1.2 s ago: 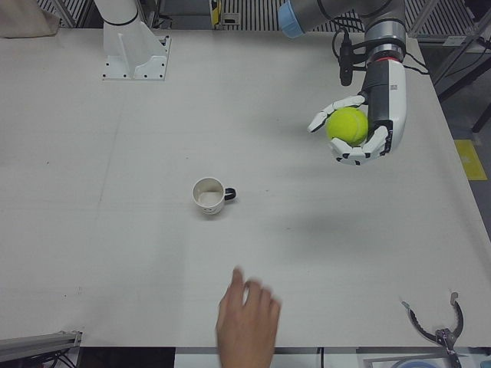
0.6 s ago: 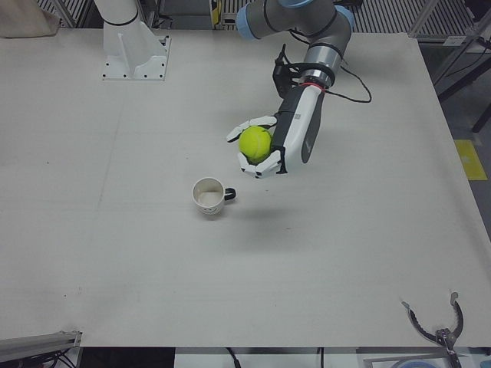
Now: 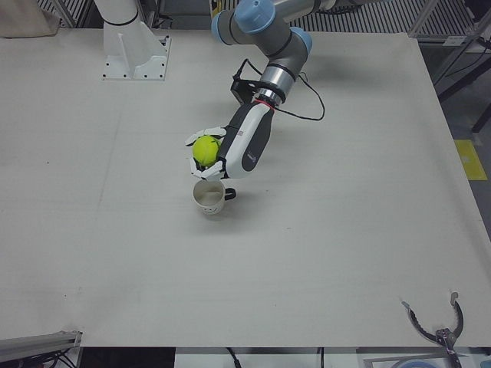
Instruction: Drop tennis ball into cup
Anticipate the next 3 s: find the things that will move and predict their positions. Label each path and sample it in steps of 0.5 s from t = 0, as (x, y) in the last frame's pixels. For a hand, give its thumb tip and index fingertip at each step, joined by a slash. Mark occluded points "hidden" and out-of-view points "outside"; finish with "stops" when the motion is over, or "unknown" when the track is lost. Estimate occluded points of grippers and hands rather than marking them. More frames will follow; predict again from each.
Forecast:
yellow tennis ball: (206, 150) (201, 154) (195, 154) (196, 162) (205, 184) (211, 197) (211, 197)
white robot hand: (186, 144)/(192, 159) (182, 147)/(187, 162) (176, 147)/(180, 164) (176, 146)/(183, 176) (184, 149)/(197, 200) (226, 151)/(260, 218) (298, 149)/(367, 225)

